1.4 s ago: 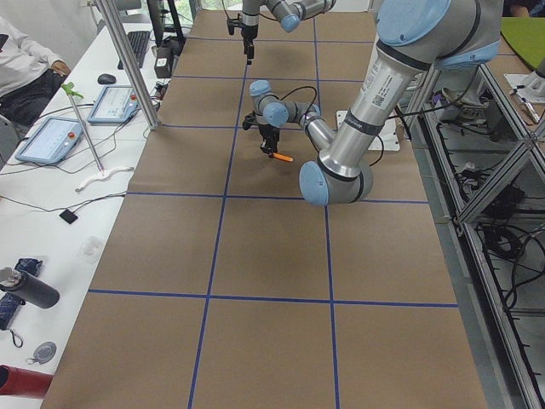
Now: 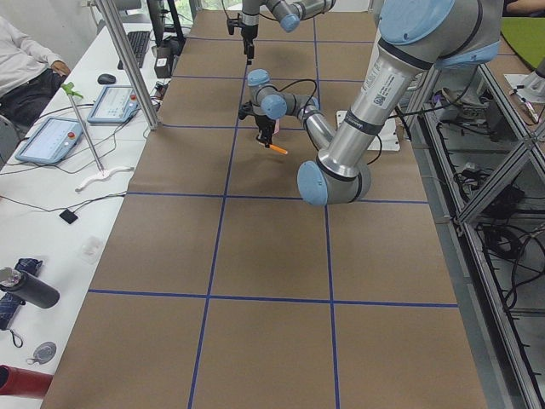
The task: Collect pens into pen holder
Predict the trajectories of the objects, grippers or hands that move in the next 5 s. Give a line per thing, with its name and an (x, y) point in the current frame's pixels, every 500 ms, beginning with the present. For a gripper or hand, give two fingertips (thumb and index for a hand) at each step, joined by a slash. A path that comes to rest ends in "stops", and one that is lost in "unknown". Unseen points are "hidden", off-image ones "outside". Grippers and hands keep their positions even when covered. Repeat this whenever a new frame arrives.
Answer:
orange pen: (276, 148) (266, 128) (256, 107) (246, 87) (254, 95) (261, 103) (268, 112) stops
hand on the left: outside outside outside (9, 86)/(7, 93) (14, 92)/(14, 101) (20, 98)/(21, 109) (26, 104)/(28, 117) (28, 110)/(28, 121) outside outside outside
hand on the right: (60, 72)/(67, 74) outside outside outside outside outside (4, 75)/(7, 82) (36, 84)/(41, 89) outside outside outside
robot's left gripper: (268, 147)/(270, 145) (257, 124)/(259, 121) (253, 100)/(255, 97) (246, 90)/(248, 87) (253, 93)/(255, 90) (255, 96)/(257, 93) (257, 98)/(262, 93) (256, 102)/(267, 88) (243, 131)/(254, 114) (227, 178)/(239, 160) (218, 229)/(234, 210)
robot's right gripper: (249, 66)/(246, 56) (248, 65)/(246, 55) (248, 65)/(245, 55) (248, 65)/(245, 55) (248, 65)/(245, 55) (248, 65)/(245, 55) (248, 65)/(245, 55) (246, 62)/(243, 53) (242, 45)/(238, 37) (251, 31)/(247, 22) (262, 18)/(261, 9)

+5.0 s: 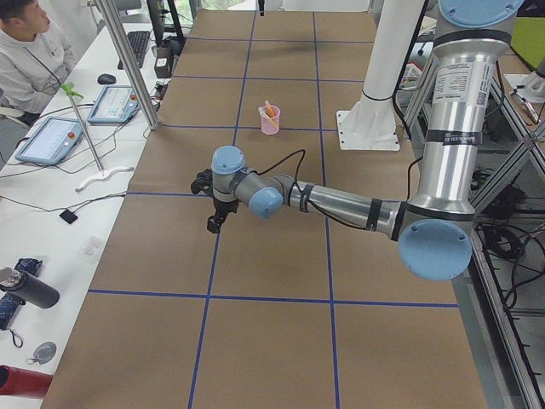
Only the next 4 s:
robot's left gripper: (217, 232)/(233, 213) (217, 278)/(235, 255) (229, 308)/(242, 279) (239, 320)/(249, 289) (242, 325)/(250, 293) stops
robot's right gripper: (262, 17)/(262, 8) (268, 8)/(267, 0) (268, 8)/(267, 1) (268, 8)/(267, 0) (271, 9)/(270, 2) stops

